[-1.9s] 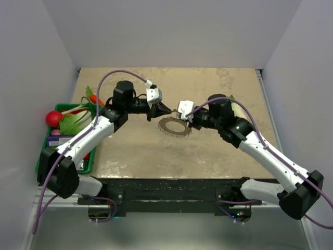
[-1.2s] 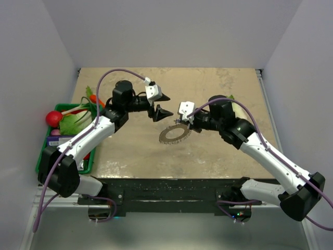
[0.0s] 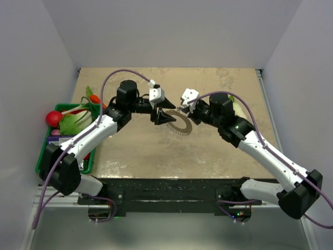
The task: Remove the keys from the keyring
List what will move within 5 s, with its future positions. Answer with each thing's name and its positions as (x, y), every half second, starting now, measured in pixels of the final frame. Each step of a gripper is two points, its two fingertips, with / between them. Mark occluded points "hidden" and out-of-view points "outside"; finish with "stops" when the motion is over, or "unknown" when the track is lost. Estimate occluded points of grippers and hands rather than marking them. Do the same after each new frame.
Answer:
robot's left gripper: (176, 108)/(176, 119) (179, 109)/(180, 115) (179, 107)/(181, 113) (179, 107)/(181, 112) (179, 107)/(181, 112) (180, 107)/(182, 113) (181, 108)/(183, 113) (181, 108)/(182, 111) (182, 110)/(182, 111) (181, 108)/(181, 109) (180, 107)/(180, 108)

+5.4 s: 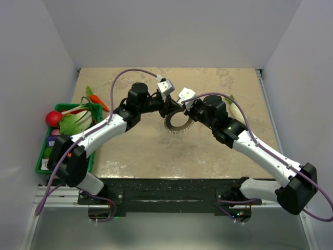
metal ring disc with small keyrings: (180, 120) (179, 119) (178, 118) (176, 120) (174, 118) (176, 125) (177, 132) (176, 134) (176, 135) (176, 135) (177, 126)
robot's left gripper: (179, 106)/(180, 106) (178, 102)/(178, 103) (176, 101)/(177, 102) (176, 103)/(176, 104) (175, 105)/(175, 105) (177, 114)/(178, 114) (177, 121)/(177, 121) (176, 124)/(176, 124) (177, 124)/(177, 125) (177, 122)/(177, 124) (178, 111)/(177, 121)
robot's right gripper: (187, 104)/(187, 104) (190, 101)/(190, 101) (189, 102)/(189, 102) (188, 105)/(188, 105) (186, 109)/(190, 102) (186, 103)/(188, 97) (184, 118)/(185, 113) (180, 124)/(180, 120) (180, 125)/(179, 124) (179, 123)/(179, 123) (183, 114)/(183, 114)

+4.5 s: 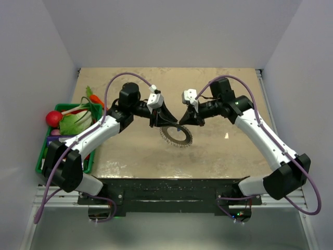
metal ring disc with small keyrings: (176, 135) (177, 125) (181, 119) (184, 120) (184, 123) (181, 127) (180, 130) (181, 134) (179, 137) stops
blue-headed key: (178, 129) hidden (186, 116) hidden hidden hidden (182, 121) hidden hidden hidden hidden
robot's left gripper: (178, 121)/(177, 125) (177, 110)/(178, 120) (176, 104)/(178, 113) (178, 108)/(179, 114) (181, 111)/(181, 115) (182, 115)/(182, 115) (182, 117)/(182, 117) (182, 122)/(182, 122) stops
robot's right gripper: (180, 123)/(180, 123) (183, 114)/(183, 114) (188, 108)/(188, 108) (185, 111)/(185, 111) (183, 114)/(183, 114) (183, 114)/(183, 114) (185, 115)/(187, 110) (189, 120)/(190, 117) (183, 129)/(183, 125) (182, 129)/(182, 125) (186, 134)/(186, 127)

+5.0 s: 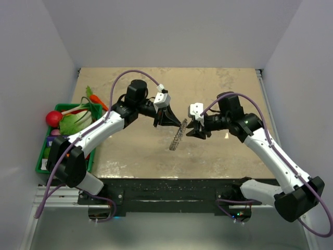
robot's right gripper: (186, 134)/(186, 128) (183, 134)/(183, 127) (181, 133)/(181, 128) (181, 132)/(181, 128) (181, 132)/(181, 127) (182, 128)/(182, 127) (183, 126)/(183, 126) stops

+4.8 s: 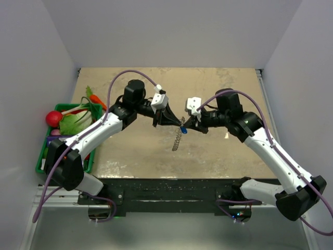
metal ring disc with small keyrings: (178, 134) (178, 137) (178, 139) (178, 141) (178, 142) (178, 143) (176, 145) (177, 147) (179, 143) (178, 136) (177, 134)
blue-headed key: (184, 130) (182, 133) (181, 137) (181, 138) (181, 139) (179, 141) (177, 143) (179, 142) (182, 137) (181, 134) hidden
robot's left gripper: (181, 124)/(181, 124) (181, 128)/(181, 128) (181, 131)/(181, 131) (180, 132)/(180, 132) (180, 132)/(180, 132) (180, 133)/(180, 133) (178, 137)/(178, 137) (178, 136)/(178, 136) (181, 129)/(181, 129) (181, 125)/(181, 125) (180, 124)/(180, 124)
robot's right gripper: (184, 125)/(184, 125) (181, 119)/(181, 119) (184, 121)/(184, 121) (184, 132)/(184, 130) (181, 134)/(181, 134) (180, 137)/(180, 137) (178, 141)/(178, 141) (184, 135)/(184, 127) (185, 135)/(186, 127) (180, 137)/(181, 129) (179, 129)/(179, 129)

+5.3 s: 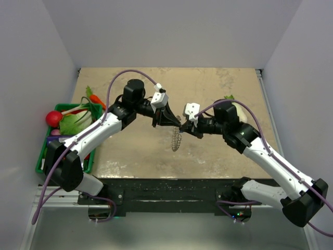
metal ring disc with small keyrings: (177, 134) (181, 132) (182, 131) (182, 127) (185, 128) (187, 131) (187, 128) (186, 124) (183, 126) (181, 130) (181, 133)
robot's left gripper: (180, 124)/(180, 124) (181, 120)/(181, 120) (182, 117)/(182, 117) (184, 116)/(184, 116) (186, 118)/(186, 118) (187, 119)/(187, 119) (188, 119)/(188, 119) (186, 113)/(186, 113) (184, 114)/(184, 114) (182, 117)/(182, 117) (181, 119)/(181, 119)
robot's right gripper: (180, 128)/(180, 128) (185, 121)/(185, 121) (186, 118)/(186, 118) (187, 115)/(187, 115) (189, 115)/(189, 115) (190, 115)/(191, 115) (192, 112)/(192, 112) (192, 109)/(192, 109) (188, 112)/(188, 112) (185, 117)/(185, 117) (185, 120)/(185, 120)

